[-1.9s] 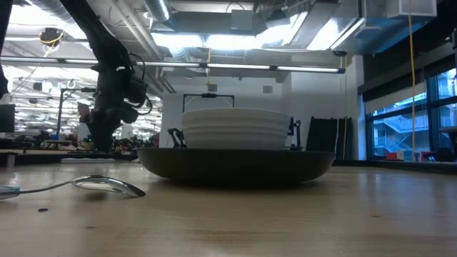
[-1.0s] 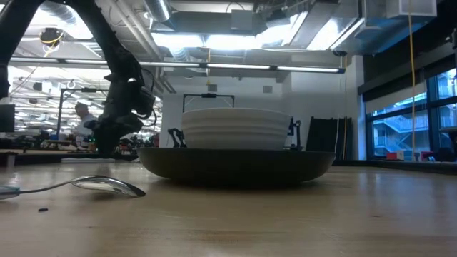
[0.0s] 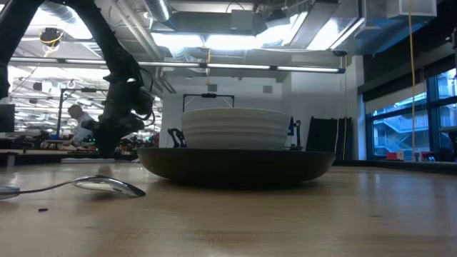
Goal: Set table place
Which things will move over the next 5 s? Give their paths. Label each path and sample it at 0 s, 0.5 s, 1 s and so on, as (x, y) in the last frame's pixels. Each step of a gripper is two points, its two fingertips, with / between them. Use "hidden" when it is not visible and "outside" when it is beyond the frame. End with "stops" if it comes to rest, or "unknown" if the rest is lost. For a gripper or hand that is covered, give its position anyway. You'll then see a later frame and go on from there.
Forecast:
robot's left gripper: (103, 158)/(107, 158) (106, 158)/(111, 158) (108, 159)/(112, 159) (105, 163)/(108, 163) (105, 156)/(105, 156) (110, 132)/(110, 132) (103, 145)/(107, 145) (104, 151)/(108, 151) (104, 154)/(108, 154) (102, 156)/(107, 156) (101, 161)/(106, 161)

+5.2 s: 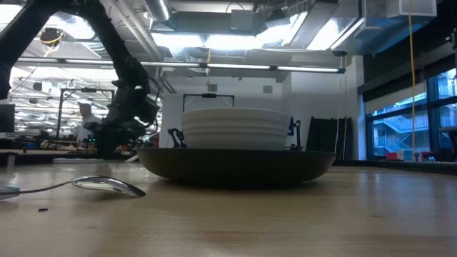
fork with pale handle: (97, 160) (97, 160) (97, 160) (97, 160) (97, 160) (100, 157) (106, 135) (106, 97) (91, 81) (74, 97) (91, 131)
robot's left gripper: (101, 161)/(106, 161) (99, 155)/(103, 156) (102, 157)/(106, 157) (101, 159)/(106, 159) (102, 165)/(106, 166) (103, 163)/(103, 163) (118, 134)/(119, 134) (114, 98)/(114, 98) (100, 74)/(100, 74) (96, 87)/(97, 87) (126, 126)/(127, 126)

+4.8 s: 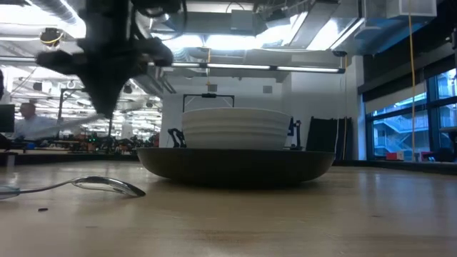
fork with pale handle: (84, 121) (100, 146) (103, 157) (100, 165) (100, 171) stops
robot's left gripper: (105, 117)/(106, 117) (115, 142)/(116, 142) (115, 152)/(117, 151) (108, 165)/(110, 165) (112, 168)/(114, 168) (110, 177)/(118, 176) (111, 173)/(118, 172) (117, 152)/(125, 150) (138, 64)/(144, 61) outside outside

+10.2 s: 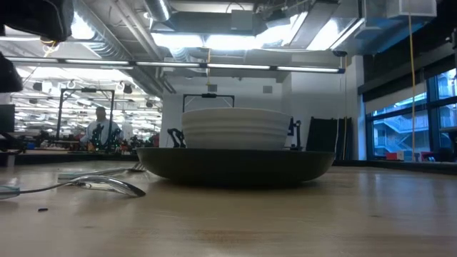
spoon with pale handle: (64, 187) (64, 187) (64, 187) (64, 187) (64, 187) (60, 187) (59, 187) (96, 111) (147, 77) (198, 42) (248, 7)
robot's left gripper: outside outside outside outside outside outside outside outside (89, 11)/(90, 9) outside outside

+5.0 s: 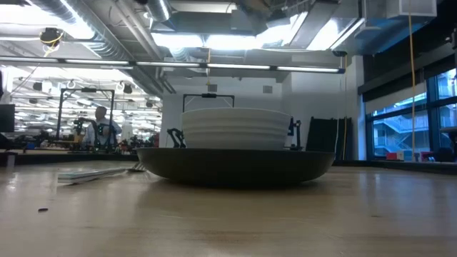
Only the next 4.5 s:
spoon with pale handle: (248, 7) (201, 37) (180, 50) (176, 65) (163, 78) (173, 85) (182, 90) (179, 102) (182, 111) (188, 113)
white ribbed bowl: (236, 133) (236, 133) (236, 133) (235, 133) (228, 132) stops
robot's left gripper: outside (157, 0)/outside (157, 13)/(158, 12) (163, 38)/(164, 38) (146, 56)/(148, 55) (159, 70)/(161, 68) (172, 78)/(174, 77) (167, 87)/(170, 85) (168, 98)/(175, 94) (178, 100)/(184, 96)

